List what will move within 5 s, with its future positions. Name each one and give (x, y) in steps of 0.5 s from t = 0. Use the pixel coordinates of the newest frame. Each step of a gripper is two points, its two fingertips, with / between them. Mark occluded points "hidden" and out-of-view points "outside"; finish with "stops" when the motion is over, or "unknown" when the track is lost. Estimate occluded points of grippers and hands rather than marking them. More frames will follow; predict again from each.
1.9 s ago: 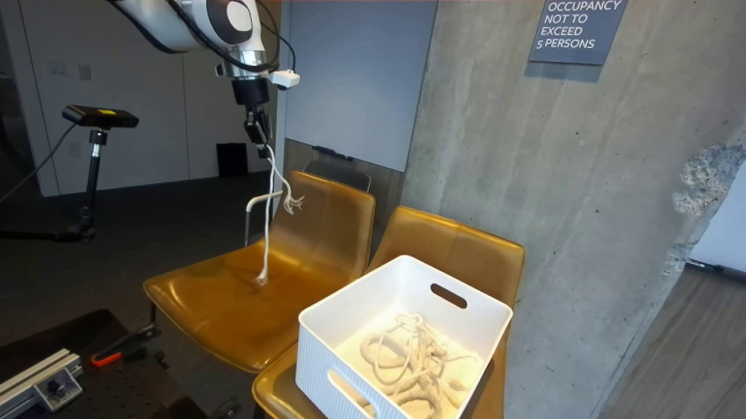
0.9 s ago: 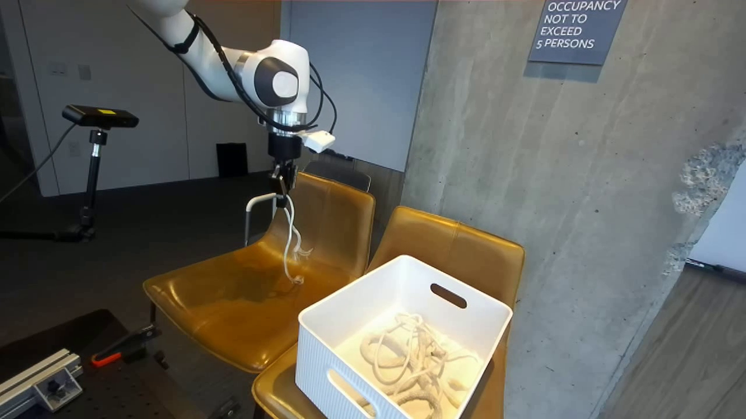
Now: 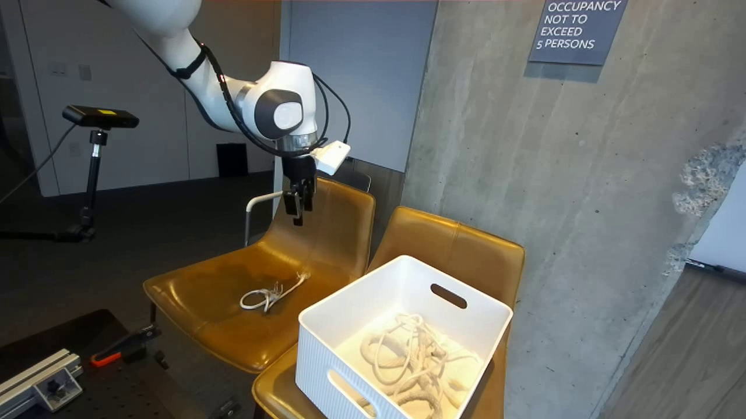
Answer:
long white cord: (411, 358) (411, 358) (411, 358) (411, 358) (411, 358) (411, 358) (411, 358) (411, 359) (413, 357) (416, 349) (419, 342)
gripper: (308, 210)/(299, 224) (377, 234)/(365, 250) (440, 263)/(428, 282) (455, 320)/(441, 342) (440, 357)/(425, 380) (421, 377)/(403, 400) (408, 392)/(390, 414) (398, 409)/(390, 418) (405, 395)/(405, 395) (429, 343)/(429, 343) (445, 300)/(445, 300)

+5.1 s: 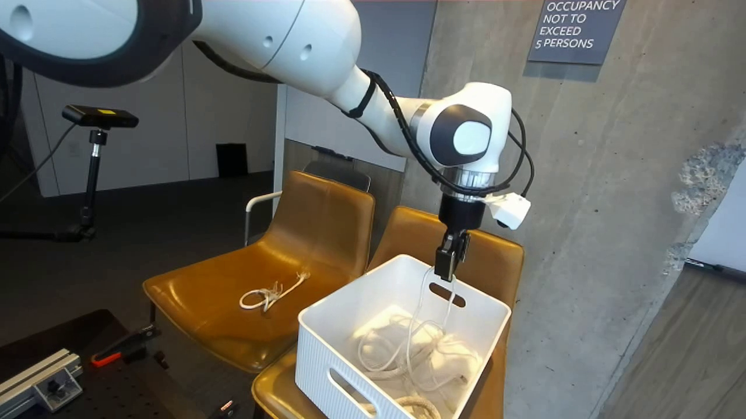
long white cord: (420, 340) (402, 306) (365, 277) (322, 238) (313, 245) (303, 251) (292, 253) (276, 243) (272, 246) (287, 263) (303, 278)
gripper: (446, 286)/(446, 286) (408, 215)/(408, 215) (337, 152)/(337, 152) (255, 123)/(255, 123) (233, 138)/(233, 138) (214, 161)/(214, 161) (201, 174)/(201, 174) (165, 167)/(165, 167) (155, 159)/(155, 159) (204, 170)/(204, 170) (247, 192)/(247, 192)

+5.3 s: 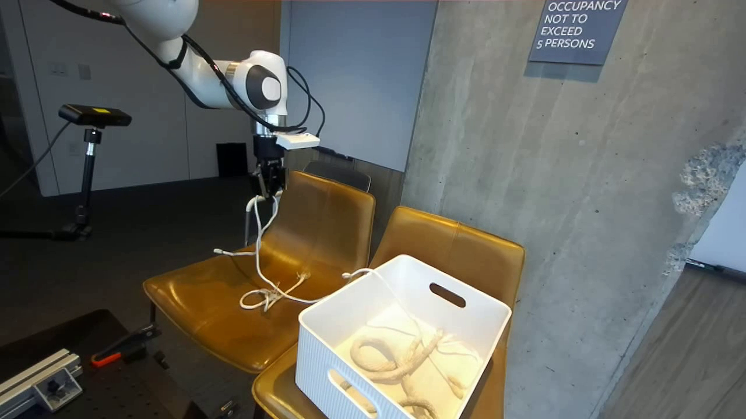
long white cord: (311, 286) (316, 292) (322, 302) (324, 306) (324, 306) (325, 305) (328, 299) (329, 293) (302, 287) (274, 280) (257, 276)
gripper: (270, 203)/(270, 203) (290, 217)/(290, 217) (301, 232)/(291, 236) (339, 248)/(323, 257) (360, 277)/(345, 288) (360, 286)/(350, 294) (355, 289)/(354, 290) (331, 254)/(330, 255) (272, 226)/(271, 226) (226, 225)/(225, 225) (229, 219)/(228, 219)

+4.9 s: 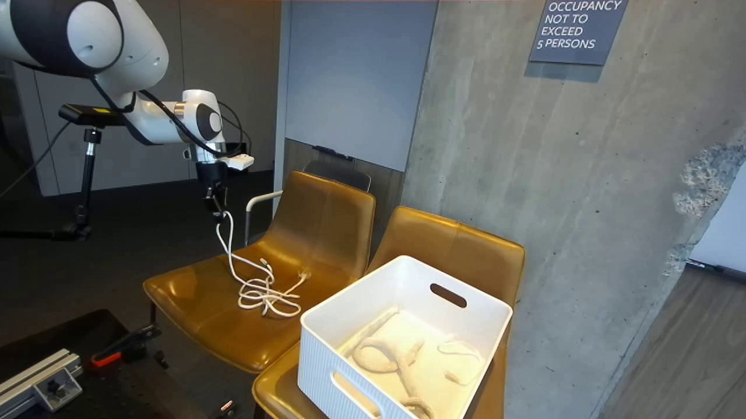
long white cord: (254, 276) (266, 278) (273, 282) (274, 286) stops
gripper: (222, 221)/(221, 221) (268, 221)/(267, 222) (297, 249)/(296, 250) (312, 244)/(302, 250) (381, 250)/(365, 262) (443, 308)/(432, 329) (446, 347)/(434, 374) (428, 361)/(412, 389) (417, 386)/(399, 414) (408, 398)/outside (408, 402)/(402, 411)

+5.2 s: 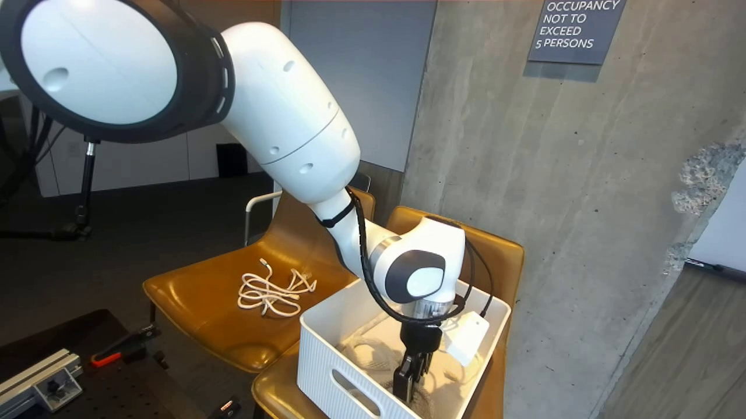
thick white rope: (387, 364) (394, 348) (401, 325) (389, 297) (350, 279) (298, 269) (246, 260) (250, 271) (254, 283) stops
gripper: (409, 397)/(406, 402) (418, 338)/(416, 342) (426, 297)/(425, 300) (409, 257)/(408, 260) (334, 218)/(332, 220) (262, 213)/(259, 215) (242, 218)/(239, 220) (255, 232)/(252, 234) (275, 233)/(262, 240) (326, 245)/(304, 258) (402, 272)/(379, 289)

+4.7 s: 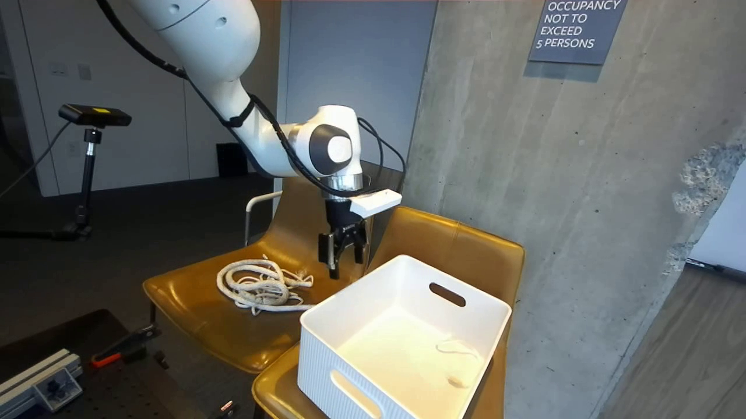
short thin white string: (460, 362) (460, 362) (460, 362) (460, 362) (460, 362) (460, 362) (460, 362) (463, 357) (465, 351) (454, 324) (441, 294)
gripper: (359, 263)/(337, 277) (435, 285)/(414, 305) (447, 310)/(430, 332) (439, 300)/(426, 321) (441, 314)/(429, 335) (440, 328)/(428, 349) (441, 343)/(434, 356) (442, 353)/(441, 354) (447, 338)/(447, 338) (454, 311)/(453, 311) (451, 285)/(451, 286)

